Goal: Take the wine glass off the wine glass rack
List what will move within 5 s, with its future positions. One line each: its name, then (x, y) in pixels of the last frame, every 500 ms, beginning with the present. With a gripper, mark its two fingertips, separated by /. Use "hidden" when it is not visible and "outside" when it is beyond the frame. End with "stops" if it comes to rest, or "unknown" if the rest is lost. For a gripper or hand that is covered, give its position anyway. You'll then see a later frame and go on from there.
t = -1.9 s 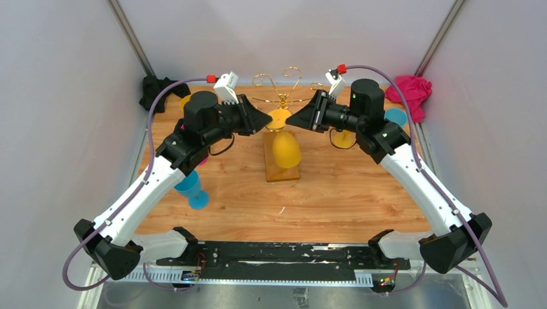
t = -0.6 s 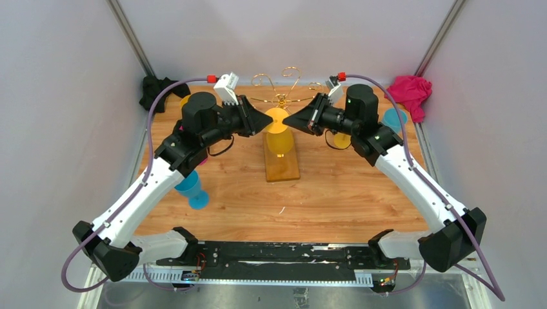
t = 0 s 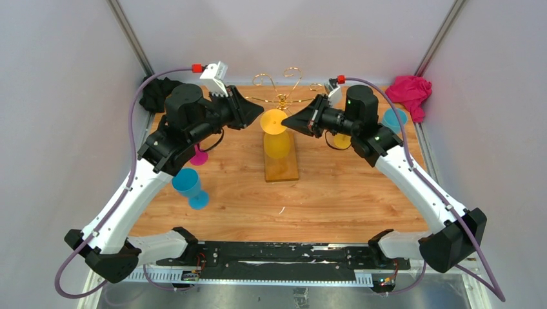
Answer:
yellow plastic wine glass: (276, 135) (270, 139) (273, 133) (277, 127) (286, 125) (292, 135) (317, 143) (332, 132) (320, 110) (308, 90) (294, 88)
robot's left gripper: (260, 107)/(263, 108) (259, 108)/(262, 109) (258, 108)/(262, 109) (257, 109)/(261, 109) (257, 109)/(261, 110) (257, 111)/(261, 112) (257, 114)/(262, 114) (263, 107)/(272, 109) (285, 97)/(288, 112) (264, 80)/(269, 94) (252, 73)/(247, 91)
robot's right gripper: (282, 123)/(282, 123) (276, 127)/(276, 127) (273, 119)/(273, 119) (281, 115)/(281, 115) (293, 109)/(293, 109) (299, 125)/(299, 125) (312, 149)/(312, 149) (360, 131)/(360, 131) (323, 104)/(323, 104) (333, 108)/(333, 108) (323, 106)/(323, 106)

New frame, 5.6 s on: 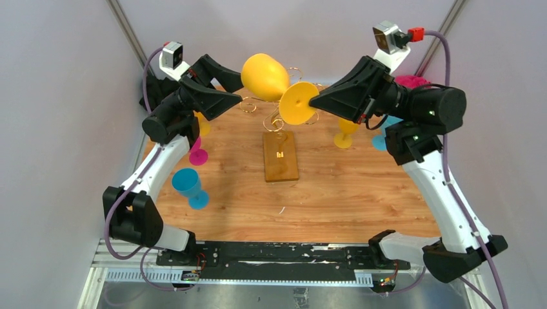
yellow plastic wine glass: (277, 87) (262, 92) (254, 98) (248, 103) (239, 101) (198, 79) (210, 53) (251, 48) (305, 75) (324, 115) (337, 143)
robot's left gripper: (252, 78)/(240, 95) (250, 89)/(238, 107) (242, 101)/(235, 111) (237, 110)/(235, 111) (228, 112)/(227, 113) (202, 91)/(202, 92) (203, 55)/(204, 55) (257, 34)/(258, 34) (307, 78)/(309, 79) (330, 120)/(332, 122) (343, 155)/(344, 156)
robot's right gripper: (310, 98)/(310, 98) (295, 89)/(295, 89) (301, 97)/(301, 97) (299, 97)/(299, 97) (311, 106)/(300, 101) (335, 113)/(337, 103) (389, 116)/(407, 117) (385, 121)/(406, 124) (387, 124)/(409, 127) (388, 125)/(409, 128) (398, 125)/(422, 129)

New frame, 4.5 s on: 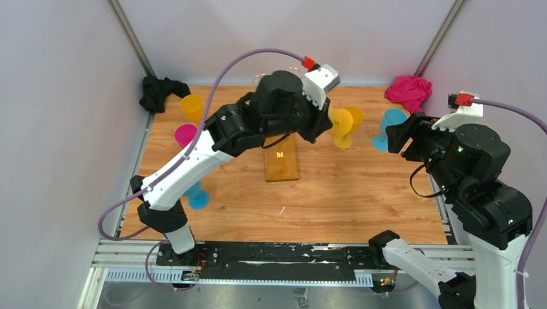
yellow plastic wine glass: (326, 118) (338, 144) (339, 162) (336, 167) (333, 165) (329, 165) (324, 168) stops
robot's left gripper: (331, 123)/(332, 124) (343, 155)/(344, 157) (343, 172)/(344, 173) (339, 177)/(340, 178) (336, 169)/(337, 170) (332, 174)/(333, 175) (328, 174)/(331, 178) (325, 164)/(333, 172) (337, 151)/(343, 158) (269, 119)/(280, 122) (215, 130)/(225, 128)
robot's right gripper: (388, 125)/(409, 128) (399, 125)/(423, 130) (429, 129)/(452, 136) (432, 133)/(457, 140) (430, 135)/(455, 142) (426, 135)/(451, 142) (421, 135)/(448, 142) (408, 135)/(441, 142) (404, 133)/(439, 141) (388, 135)/(422, 140) (377, 139)/(410, 142)

